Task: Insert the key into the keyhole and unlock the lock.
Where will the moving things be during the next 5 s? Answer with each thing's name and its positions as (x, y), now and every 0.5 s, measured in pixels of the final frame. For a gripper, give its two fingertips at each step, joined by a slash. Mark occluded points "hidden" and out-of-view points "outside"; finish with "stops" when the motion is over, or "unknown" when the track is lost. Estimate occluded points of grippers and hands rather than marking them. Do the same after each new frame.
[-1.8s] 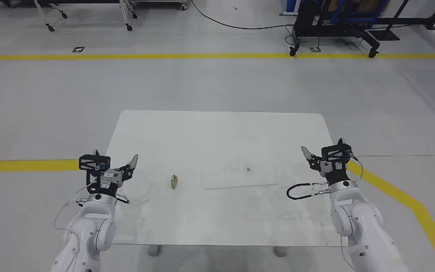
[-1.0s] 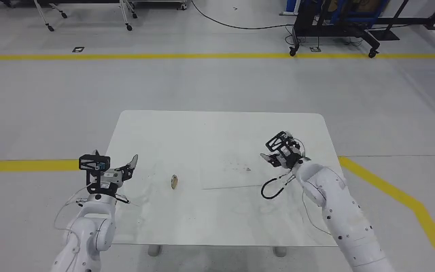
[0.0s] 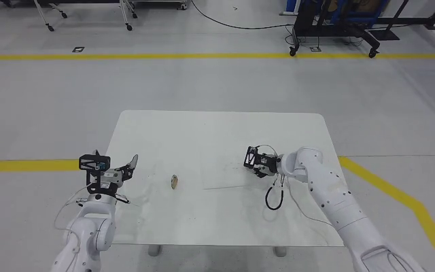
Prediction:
small silver key: (247, 169) (249, 165) (250, 162) (251, 158) (224, 166) (202, 173) (196, 177) stops
robot's left gripper: (97, 152)/(141, 156) (97, 152)/(141, 156) (97, 152)/(141, 156) (97, 152)/(141, 156) (159, 159)/(161, 171) (180, 169)/(164, 182) (186, 172)/(184, 186) (193, 177)/(193, 186) (193, 179)/(193, 179) stops
robot's right gripper: (248, 171)/(251, 160) (247, 165)/(247, 165) (252, 158)/(252, 157) (251, 158)/(251, 158) (220, 161)/(220, 161) (198, 174)/(198, 174) (199, 174)/(199, 174) (196, 178)/(196, 178) (194, 176)/(194, 175) stops

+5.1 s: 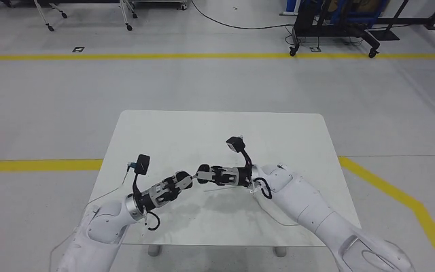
brass padlock: hidden hidden hidden hidden (174, 180) (177, 172) (181, 164) (185, 159) (191, 162) (188, 161) (181, 160)
small silver key: (194, 176) (200, 169) (204, 166) (209, 163) (212, 160) (213, 156) (215, 152) (214, 146) (205, 137) (193, 141) (188, 146)
robot's left gripper: (193, 178)/(193, 178) (184, 166)/(186, 173) (158, 165)/(186, 178) (171, 171)/(185, 178) (174, 178)/(180, 181) (175, 176)/(176, 176) (182, 166)/(183, 166) (180, 154)/(181, 153) (188, 161)/(188, 161) (186, 157)/(185, 157) (180, 153)/(180, 153)
robot's right gripper: (196, 174)/(196, 174) (203, 167)/(203, 167) (215, 159)/(215, 159) (215, 159)/(215, 159) (215, 159)/(215, 159) (215, 159)/(215, 159) (215, 159)/(215, 159) (218, 147)/(218, 147) (208, 137)/(208, 137) (196, 141)/(196, 141) (189, 147)/(189, 146)

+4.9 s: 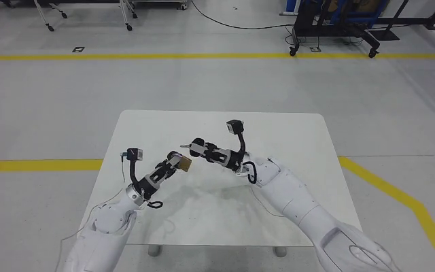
brass padlock: (181, 162) (180, 155) (178, 148) (178, 143) (182, 146) stops
small silver key: (186, 146) (194, 145) (201, 144) (206, 145) (200, 151) (196, 152) (195, 152) (194, 152) stops
robot's left gripper: (182, 154)/(182, 154) (182, 152)/(182, 152) (186, 142)/(186, 142) (177, 133)/(176, 132) (182, 137)/(182, 137) stops
robot's right gripper: (190, 145)/(190, 145) (196, 139)/(196, 139) (210, 140)/(210, 140) (213, 143)/(213, 143) (203, 151)/(203, 150) (199, 150)/(199, 150) (197, 151)/(197, 151) stops

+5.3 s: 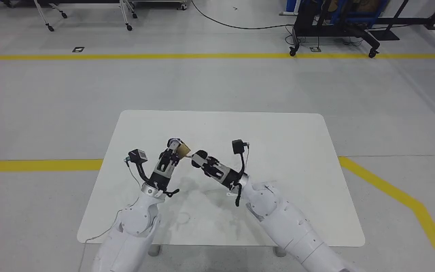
brass padlock: (180, 148) (185, 149) (193, 149) (199, 149) (200, 149) (202, 149) (204, 151) (206, 152) stops
small silver key: (190, 156) (202, 153) (213, 148) (216, 152) (215, 157) stops
robot's left gripper: (180, 138)/(180, 138) (182, 139)/(182, 139) (191, 145)/(191, 144) (203, 143)/(203, 143) (201, 141)/(201, 141) (202, 143)/(202, 142) (205, 145)/(205, 145) (207, 147)/(207, 146) stops
robot's right gripper: (192, 155)/(193, 155) (200, 151)/(200, 150) (217, 147)/(217, 147) (220, 149)/(220, 149) (220, 154)/(220, 154) stops

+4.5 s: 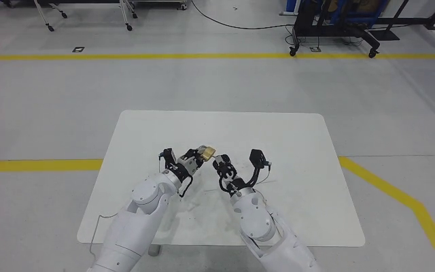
brass padlock: (207, 152) (207, 153) (208, 153) (206, 149) (200, 143) (203, 146) (204, 147) (205, 149) (205, 151) (206, 155) (214, 163)
small silver key: (215, 158) (215, 157) (215, 157) (212, 154) (207, 149) (210, 151) (210, 153) (210, 156) (210, 158) (211, 164) (216, 172)
robot's left gripper: (208, 147)/(208, 147) (208, 147)/(208, 147) (210, 148)/(210, 148) (208, 146)/(208, 146) (199, 135)/(199, 135) (203, 138)/(203, 137) (203, 138)/(203, 138) (208, 141)/(208, 141) (205, 139)/(205, 139) (201, 136)/(201, 136) (215, 157)/(218, 156)
robot's right gripper: (218, 156)/(218, 156) (218, 156)/(218, 156) (216, 156)/(216, 156) (214, 151)/(221, 159) (213, 148)/(223, 166) (211, 150)/(211, 159) (211, 152)/(211, 153) (206, 158)/(205, 158) (211, 157)/(211, 157) (239, 146)/(220, 166) (273, 143)/(249, 163)

